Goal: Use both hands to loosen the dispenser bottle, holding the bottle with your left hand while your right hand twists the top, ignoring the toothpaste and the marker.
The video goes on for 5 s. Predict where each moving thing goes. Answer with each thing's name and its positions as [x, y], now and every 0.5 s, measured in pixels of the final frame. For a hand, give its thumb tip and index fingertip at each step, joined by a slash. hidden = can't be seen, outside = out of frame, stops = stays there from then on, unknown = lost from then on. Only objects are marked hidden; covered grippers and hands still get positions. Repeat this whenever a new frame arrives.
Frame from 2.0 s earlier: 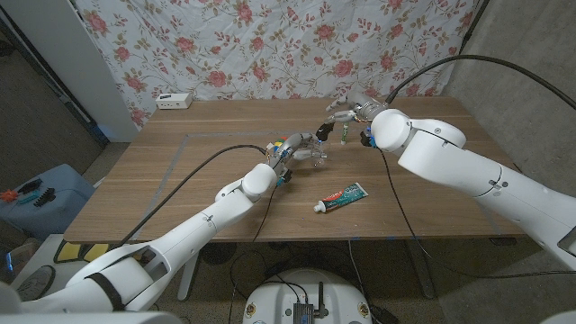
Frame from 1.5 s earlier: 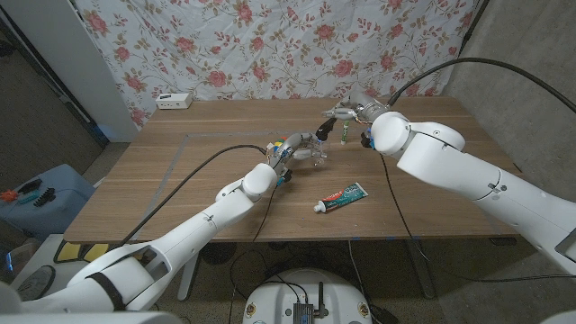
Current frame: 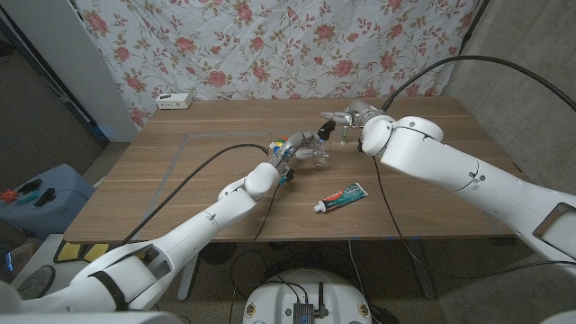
right robot hand: [325, 118]/[320, 114] [323, 119]/[317, 116] [323, 122]/[316, 119] [322, 125]/[322, 123] [323, 126]/[330, 122] [323, 127]/[331, 122] [326, 129]/[331, 121] [327, 129]/[329, 120] [328, 129]/[327, 120] stops

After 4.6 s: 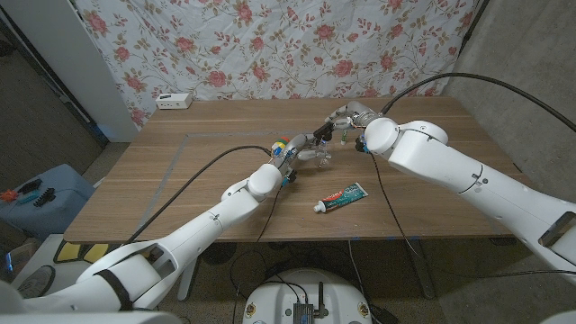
right robot hand: [330, 128]/[325, 121] [331, 126]/[324, 119] [332, 125]/[325, 116] [333, 121]/[326, 114] [333, 118]/[326, 113] [334, 114]/[327, 111] [330, 116]/[322, 112] [325, 118]/[318, 114] [321, 120]/[313, 115] [320, 121]/[312, 120] [320, 125]/[322, 124]

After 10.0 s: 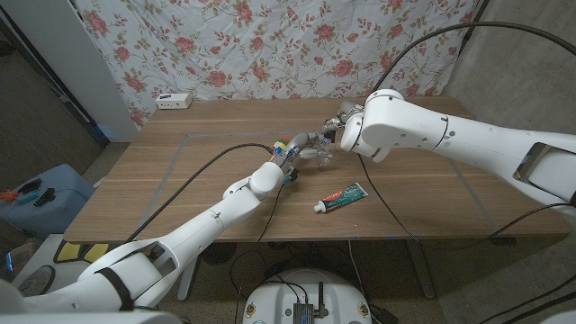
black spray top with tube: [331, 132] [332, 132] [332, 132] [332, 132] [332, 132] [332, 130] [333, 128] [334, 126] [335, 123] [335, 121] [335, 118]
right robot hand: [323, 128]/[330, 125] [324, 128]/[332, 125] [325, 129]/[333, 125] [325, 129]/[333, 125] [324, 128]/[333, 124] [324, 127]/[333, 123] [324, 126]/[334, 121] [325, 124]/[335, 119] [326, 123]/[336, 117] [326, 121]/[336, 114] [326, 120]/[336, 112]

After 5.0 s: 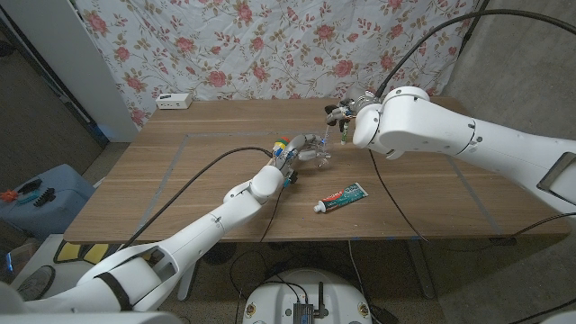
clear plastic bottle: [322, 153] [321, 155] [320, 156] [318, 156] [316, 156] [314, 157] [310, 156] [306, 155] [305, 154] stops
black spray top with tube: [335, 118] [336, 113] [336, 110] [338, 106] [340, 102] [342, 99] [346, 98] [350, 97] [353, 100] [355, 104] [357, 107]
left robot hand: [320, 154]/[322, 143] [319, 155]/[320, 144] [318, 156]/[318, 144] [316, 157]/[316, 144] [314, 158]/[313, 144] [312, 158]/[311, 144] [309, 159]/[306, 144] [305, 159]/[301, 143] [303, 158]/[299, 142] stops
right robot hand: [326, 120]/[336, 112] [326, 116]/[336, 107] [326, 112]/[336, 103] [327, 108]/[337, 99] [330, 105]/[339, 96] [332, 101]/[342, 92] [335, 100]/[345, 91] [339, 99]/[348, 91] [342, 102]/[351, 94] [344, 105]/[354, 97] [347, 107]/[356, 100]

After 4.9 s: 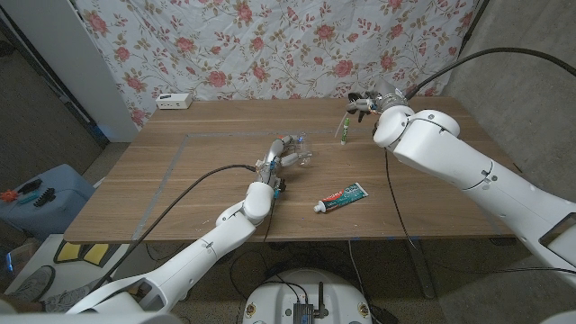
black spray top with tube: [356, 107] [358, 108] [359, 110] [361, 111] [362, 113] [364, 116] [366, 119] [368, 123] stops
right robot hand: [347, 107]/[356, 100] [348, 109]/[357, 101] [350, 110]/[359, 102] [352, 112]/[361, 104] [353, 114]/[362, 106] [355, 116]/[364, 109] [357, 119]/[366, 112] [359, 123]/[368, 116] stops

